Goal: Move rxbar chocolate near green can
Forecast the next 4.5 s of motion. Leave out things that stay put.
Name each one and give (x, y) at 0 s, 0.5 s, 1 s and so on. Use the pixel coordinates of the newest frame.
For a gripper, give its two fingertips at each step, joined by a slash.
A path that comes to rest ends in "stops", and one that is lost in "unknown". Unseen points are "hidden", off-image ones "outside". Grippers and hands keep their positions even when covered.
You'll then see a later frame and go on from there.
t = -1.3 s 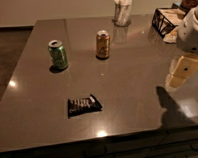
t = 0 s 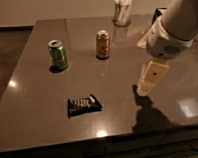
black chocolate RXBAR: (84, 106) (84, 106) (84, 106) (84, 106) (84, 106) (84, 106) (85, 98) (87, 86) (86, 76) (82, 68)
robot gripper: (142, 93)/(139, 45) (121, 105)/(118, 56) (99, 117)/(98, 68) (91, 123)/(91, 76) (86, 121)/(87, 88) (83, 114)/(84, 99) (84, 102)/(85, 93) (87, 87)/(87, 81) (85, 76)/(86, 71) (81, 68)/(82, 63)

